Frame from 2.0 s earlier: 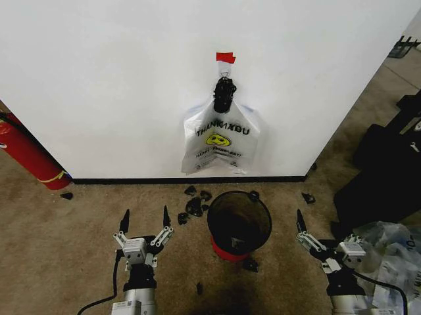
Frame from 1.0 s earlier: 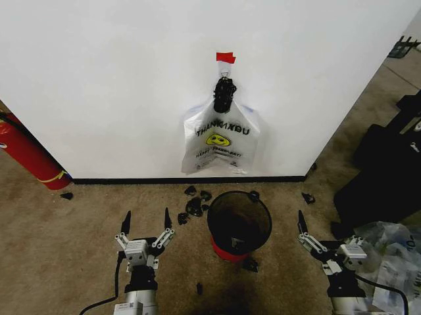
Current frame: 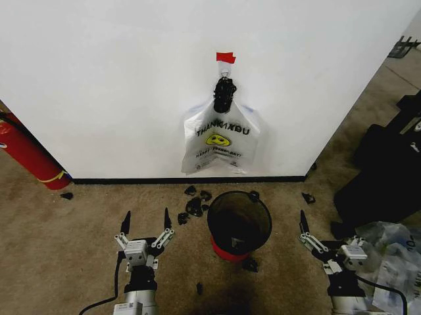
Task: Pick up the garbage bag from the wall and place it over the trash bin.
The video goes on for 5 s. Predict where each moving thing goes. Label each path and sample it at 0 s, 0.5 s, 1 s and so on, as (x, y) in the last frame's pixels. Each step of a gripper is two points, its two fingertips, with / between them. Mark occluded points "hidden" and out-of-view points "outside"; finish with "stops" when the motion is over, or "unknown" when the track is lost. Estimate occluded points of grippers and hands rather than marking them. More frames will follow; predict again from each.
robot's left gripper: (130, 212)/(165, 209) (132, 213)/(166, 210) (132, 213)/(165, 210) (127, 216)/(161, 212) (123, 216)/(158, 212) (121, 216)/(156, 212) (116, 217)/(152, 211) (116, 216)/(152, 211) (117, 217)/(153, 211) stops
robot's right gripper: (339, 214)/(304, 213) (331, 211)/(299, 211) (314, 190)/(286, 191) (286, 162)/(260, 165) (260, 144)/(238, 148) (242, 121)/(227, 120) (227, 115)/(215, 113) (225, 109)/(216, 108) (223, 107)/(222, 106) (226, 109)/(226, 109) (227, 121)/(227, 121)

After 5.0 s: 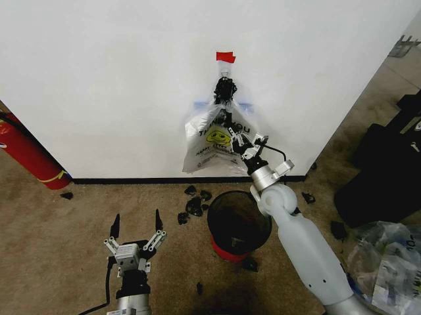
translucent plastic bag with blue handles: (222, 136) (223, 135) (230, 138) (238, 141) (244, 149) (251, 159) (249, 167) (249, 162) (243, 155) (236, 150) (230, 145)
robot's left gripper: (120, 215)/(156, 210) (122, 214)/(158, 210) (127, 214)/(162, 210) (128, 213)/(163, 210) (127, 213)/(162, 210) (127, 213)/(162, 210) (127, 213)/(162, 210) (129, 212)/(164, 209) (139, 202)/(172, 200) (154, 191)/(185, 193) (157, 197)/(187, 198)
robot's right gripper: (227, 121)/(227, 121) (235, 143)/(235, 143) (248, 165)/(248, 165) (260, 196)/(260, 197) (272, 212)/(272, 212) (281, 228)/(281, 229) (281, 243)/(281, 243) (282, 224)/(282, 224) (284, 197)/(284, 197) (288, 186)/(286, 186) (291, 192)/(273, 199)

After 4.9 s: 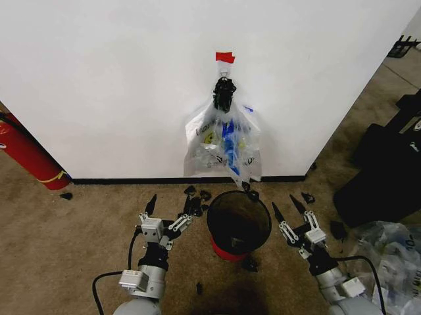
translucent plastic bag with blue handles: (230, 145) (230, 145) (230, 144) (230, 145) (230, 145) (232, 144) (238, 145) (241, 145) (247, 145) (254, 145) (255, 145)
robot's left gripper: (157, 196)/(188, 197) (151, 201)/(182, 202) (147, 204)/(179, 203) (147, 204)/(179, 204) (147, 204)/(179, 203) (146, 203)/(179, 203) (149, 197)/(182, 198) (175, 177)/(204, 179) (220, 154)/(247, 158) (245, 147)/(270, 148) (244, 140)/(266, 140)
robot's right gripper: (289, 199)/(275, 206) (273, 173)/(248, 185) (249, 158)/(226, 170) (241, 154)/(224, 163) (232, 153)/(228, 155) (237, 152)/(237, 152) (269, 146)/(269, 146) (285, 151)/(285, 151) (287, 151)/(287, 151) (292, 151)/(292, 151) (293, 152)/(293, 152)

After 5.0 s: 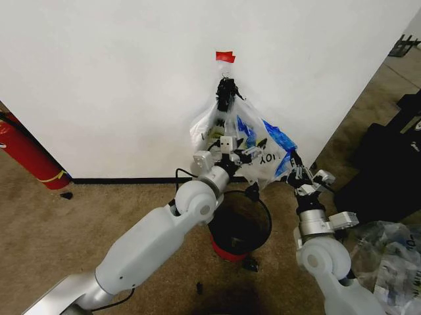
translucent plastic bag with blue handles: (255, 145) (255, 145) (255, 145) (253, 144) (242, 146) (236, 149) (234, 154) (233, 158) (232, 165) (231, 177) (237, 172)
robot's left gripper: (244, 140)/(266, 140) (240, 138)/(257, 138) (248, 139)/(251, 139) (239, 131)/(239, 131) (203, 139)/(203, 139) (194, 150)/(194, 150) (190, 164)/(190, 164) (183, 175)/(183, 175) (175, 178)/(175, 178) (171, 190)/(171, 190) (164, 191)/(164, 191)
robot's right gripper: (293, 152)/(293, 152) (293, 150)/(293, 150) (294, 149)/(294, 149) (294, 149)/(294, 149) (289, 147)/(289, 147) (283, 155)/(283, 155) (284, 163)/(284, 163) (283, 170)/(282, 170) (283, 175)/(283, 175) (286, 182)/(286, 182) (300, 168)/(300, 168)

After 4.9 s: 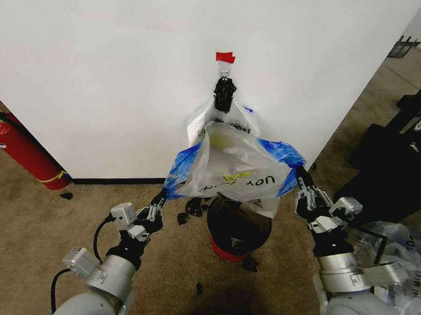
translucent plastic bag with blue handles: (236, 170) (241, 182) (239, 195) (236, 201) (238, 210) (238, 215) (237, 220) (236, 223) (236, 229) (236, 231) (239, 229)
robot's left gripper: (166, 190)/(166, 190) (168, 186)/(168, 186) (182, 182)/(182, 182) (184, 199)/(184, 199) (185, 217)/(185, 217) (185, 235)/(185, 235) (185, 245)/(186, 245) (188, 241)/(188, 241) (187, 250)/(187, 250) (186, 253)/(186, 253) (196, 244)/(197, 244)
robot's right gripper: (298, 168)/(298, 168) (305, 170)/(304, 170) (295, 183)/(295, 183) (286, 193)/(286, 193) (290, 216)/(289, 216) (288, 222)/(288, 222) (286, 235)/(286, 235) (280, 222)/(280, 222) (280, 233)/(280, 233) (282, 232)/(282, 232) (279, 227)/(279, 227)

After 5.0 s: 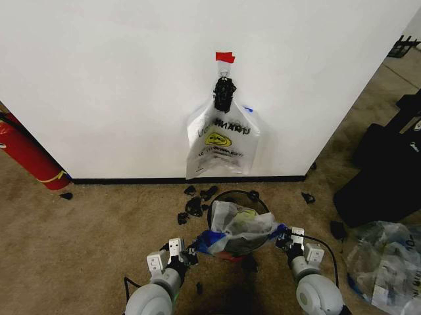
translucent plastic bag with blue handles: (239, 229) (239, 230) (239, 231) (238, 232) (237, 233) (237, 233) (237, 233) (237, 233) (247, 232) (257, 231) (262, 223)
black mesh trash bin with red base: (239, 225) (239, 225) (239, 225) (239, 225) (239, 225) (239, 225) (239, 225) (239, 225) (245, 225) (251, 226) (253, 218)
robot's left gripper: (196, 244)/(197, 244) (195, 244)/(197, 244) (178, 252)/(196, 255) (165, 238)/(195, 242) (173, 203)/(204, 211) (193, 182)/(219, 194) (227, 178)/(247, 193) (230, 177)/(247, 192) (240, 185)/(250, 196) (241, 193)/(244, 196) (239, 196)/(240, 196)
robot's right gripper: (279, 227)/(279, 227) (280, 227)/(279, 227) (298, 235)/(281, 235) (324, 237)/(294, 236) (348, 235)/(310, 232) (361, 246)/(317, 239) (368, 245)/(322, 237) (380, 241)/(333, 231) (388, 240)/(341, 228) (396, 239)/(349, 225) (395, 239)/(348, 225)

